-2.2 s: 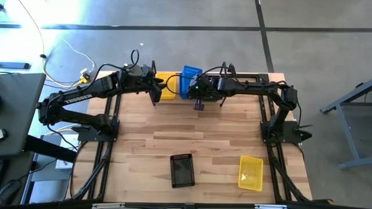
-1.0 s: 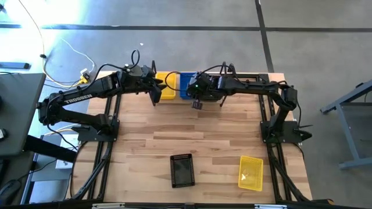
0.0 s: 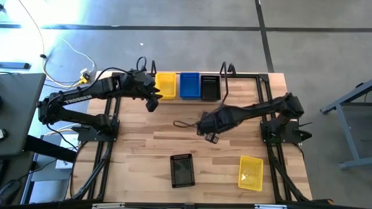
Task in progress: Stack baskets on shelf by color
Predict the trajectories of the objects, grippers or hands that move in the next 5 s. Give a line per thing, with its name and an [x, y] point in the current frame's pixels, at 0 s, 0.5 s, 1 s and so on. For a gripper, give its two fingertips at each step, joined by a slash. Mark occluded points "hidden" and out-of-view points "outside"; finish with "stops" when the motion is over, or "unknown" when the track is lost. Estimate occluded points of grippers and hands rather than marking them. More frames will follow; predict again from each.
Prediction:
yellow plastic basket: [251, 173] [251, 173] [251, 173] [251, 173] [251, 173] [252, 173] [251, 174] [249, 175] [249, 175] [248, 175] [240, 165]
robot's left gripper: [160, 91]/[162, 96] [162, 97]/[164, 102] [163, 105]/[165, 111] [164, 109]/[165, 114] stops
robot's right gripper: [213, 124]/[214, 122] [233, 137]/[235, 134] [248, 149]/[251, 147] [256, 162]/[259, 161] [260, 173]/[262, 172] [262, 175]/[265, 174] [261, 177]/[263, 176] [258, 180]/[262, 179] [257, 178]/[264, 176] [256, 178]/[261, 177] [258, 168]/[258, 168]

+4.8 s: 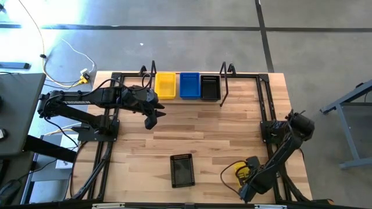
yellow plastic basket: [247, 174] [230, 153] [212, 131] [196, 108] [189, 99] [187, 99] [187, 102] [186, 107] [182, 103] [174, 94] [167, 84]
robot's left gripper: [164, 108]/[166, 114] [164, 106]/[166, 112] [165, 108]/[165, 114] [165, 111]/[164, 118] [171, 113]/[170, 120] [178, 113]/[178, 120] [179, 111]/[178, 115] [178, 118]/[178, 118] [173, 116]/[173, 116] [164, 96]/[164, 96] [161, 91]/[161, 91]
robot's right gripper: [258, 174]/[258, 174] [247, 156]/[247, 156] [222, 129]/[222, 129] [203, 107]/[203, 107] [196, 98]/[196, 98] [195, 99]/[195, 99] [194, 102]/[194, 102] [193, 103]/[194, 103] [194, 98]/[199, 98] [200, 86]/[206, 85] [202, 81]/[207, 80]

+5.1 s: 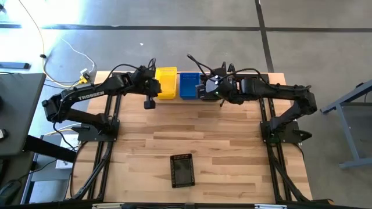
robot's left gripper: [161, 91]/[161, 91] [161, 92]/[161, 92] [161, 91]/[161, 92] [161, 87]/[161, 93] [156, 90]/[157, 97] [150, 100]/[150, 107] [150, 105]/[151, 111] [150, 109]/[151, 115] stops
robot's right gripper: [202, 81]/[207, 80] [201, 82]/[206, 81] [200, 84]/[206, 82] [197, 87]/[202, 86] [188, 106]/[192, 102] [179, 132]/[182, 127] [181, 167]/[181, 160] [184, 184]/[183, 177] [186, 189]/[185, 182] [186, 191]/[185, 184] [185, 184]/[184, 180]

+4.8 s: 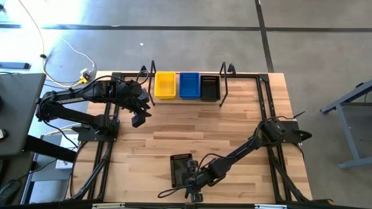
black plastic basket: [183, 171] [181, 166] [179, 155] [178, 132] [191, 96] [211, 64] [215, 58] [208, 69] [209, 78] [210, 84] [210, 85]
robot's right gripper: [185, 187]/[185, 181] [185, 181]/[185, 181] [181, 174]/[181, 174] [176, 145]/[176, 145] [188, 113]/[188, 113] [208, 81]/[208, 81] [218, 72]/[218, 72] [211, 81]/[211, 81] [211, 91]/[211, 91] [212, 95]/[212, 95] [212, 96]/[212, 96]

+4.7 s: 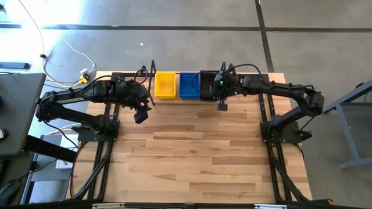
robot's left gripper: [149, 102]/[151, 109] [149, 102]/[151, 109] [149, 102]/[151, 109] [149, 105]/[151, 111] [149, 111]/[149, 118] [148, 117]/[147, 124] [149, 121]/[148, 128] stops
robot's right gripper: [212, 95]/[212, 95] [212, 94]/[212, 94] [213, 95]/[213, 92] [212, 95]/[213, 91] [201, 92]/[203, 88] [197, 90]/[199, 86] [224, 76]/[226, 72] [256, 82]/[257, 78] [242, 101]/[243, 97] [235, 108]/[236, 105] [235, 107]/[236, 104]

